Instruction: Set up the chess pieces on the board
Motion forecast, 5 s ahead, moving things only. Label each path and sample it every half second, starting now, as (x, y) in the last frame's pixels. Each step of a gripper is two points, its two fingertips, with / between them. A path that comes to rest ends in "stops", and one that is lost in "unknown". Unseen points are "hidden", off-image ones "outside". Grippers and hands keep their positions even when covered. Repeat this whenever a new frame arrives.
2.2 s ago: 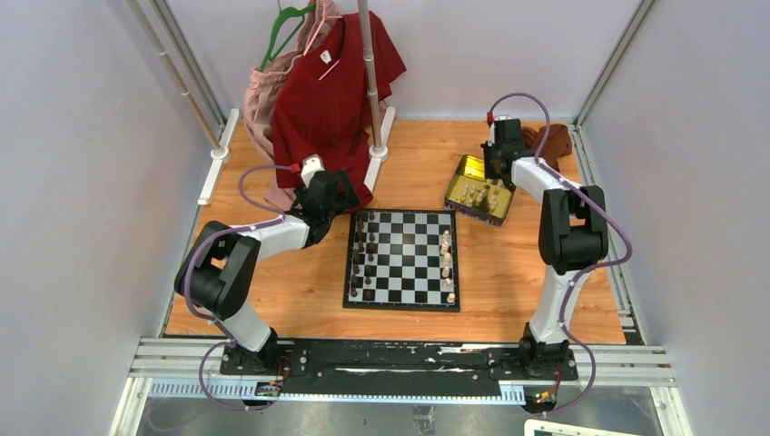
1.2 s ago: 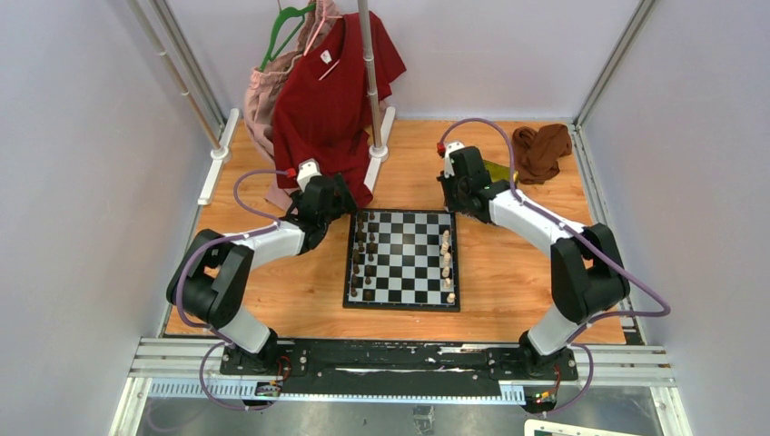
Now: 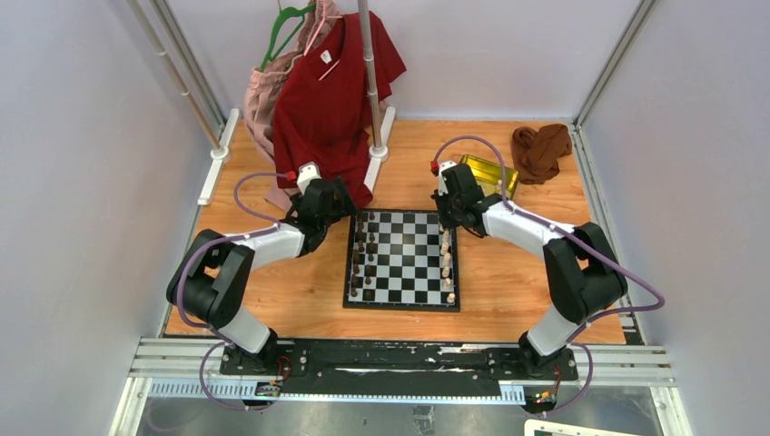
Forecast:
robot's right gripper: (442, 220)/(442, 220) (440, 224)/(446, 223) (439, 221)/(446, 218) (447, 183)/(462, 180) (483, 182)/(498, 183) (492, 184)/(507, 186) (493, 182)/(505, 183) (496, 184)/(503, 185) (498, 184)/(500, 184) (496, 172)/(498, 172) (476, 172)/(478, 172)

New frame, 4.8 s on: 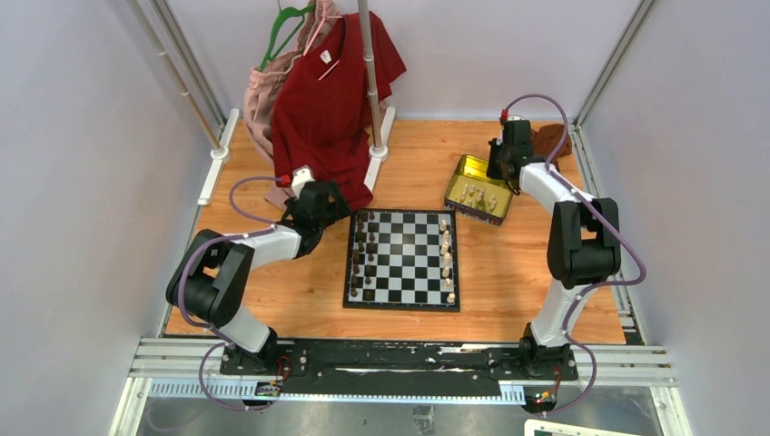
robot's right gripper: (489, 171)/(490, 171) (453, 180)/(455, 180) (442, 205)/(443, 204) (442, 214)/(443, 214) (443, 217)/(444, 216) (440, 218)/(447, 215) (440, 194)/(448, 192) (462, 178)/(470, 177) (464, 182)/(471, 181) (463, 182)/(469, 181) (464, 187)/(467, 186)

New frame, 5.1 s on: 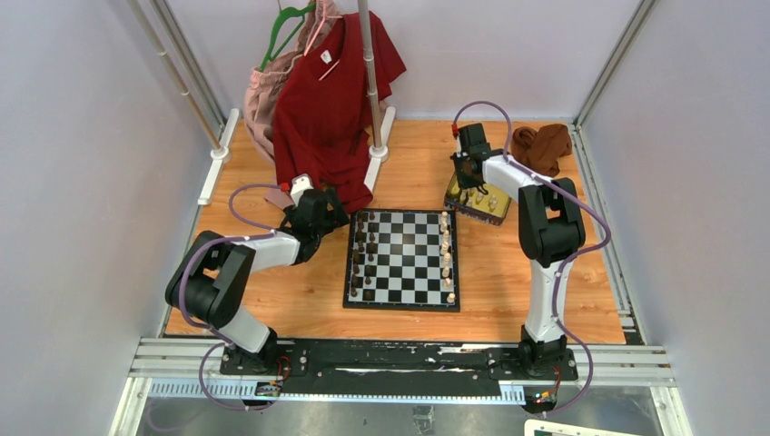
robot's right gripper: (464, 186)/(466, 186) (467, 174)/(467, 174) (449, 177)/(449, 177) (427, 203)/(427, 203) (428, 213)/(428, 213) (427, 217)/(427, 217) (429, 216)/(429, 216) (431, 216)/(431, 216) (428, 217)/(433, 214) (427, 208)/(434, 205) (459, 172)/(466, 170)

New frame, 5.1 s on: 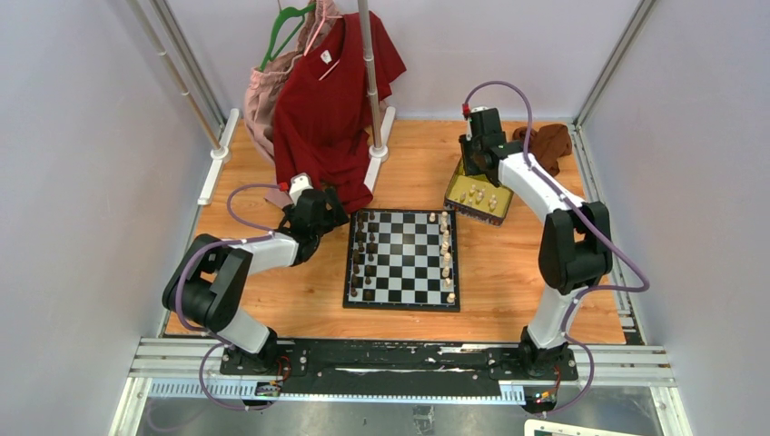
robot's right gripper: (468, 169)/(476, 168) (469, 184)/(476, 183) (471, 189)/(474, 189) (473, 184)/(473, 184) (462, 174)/(462, 174) (431, 209)/(431, 209) (430, 225)/(430, 225) stops

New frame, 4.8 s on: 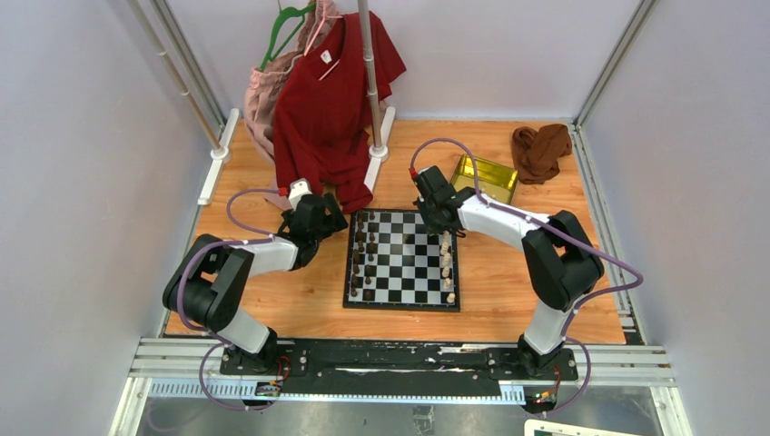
robot's right gripper: (433, 228)/(433, 228) (428, 230)/(436, 227) (435, 203)/(442, 201) (483, 182)/(490, 182) (482, 188)/(489, 188) (481, 189)/(484, 190) (482, 189)/(482, 189) (482, 176)/(482, 176) (456, 176)/(456, 176) (431, 211)/(431, 211) (427, 233)/(427, 233)

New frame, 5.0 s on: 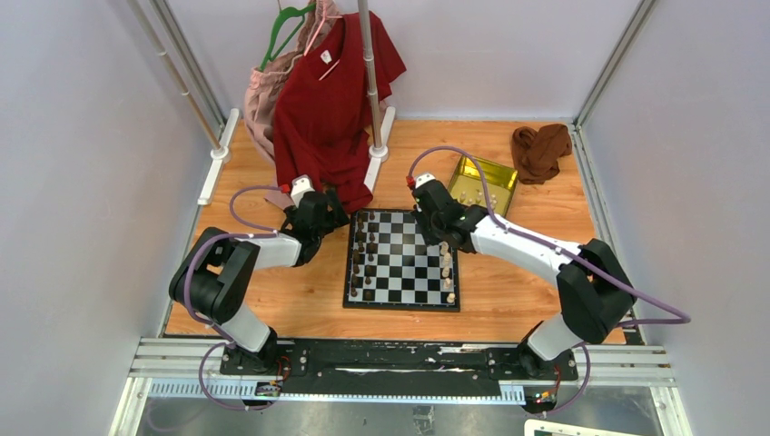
robot's right gripper: (427, 234)/(427, 234) (428, 234)/(428, 234) (429, 236)/(429, 236) (430, 235)/(430, 235) (431, 235)/(431, 235) (428, 235)/(433, 233) (427, 234)/(433, 232) (432, 205)/(445, 202) (466, 189)/(477, 188) (460, 190)/(469, 189) (460, 193)/(466, 193)

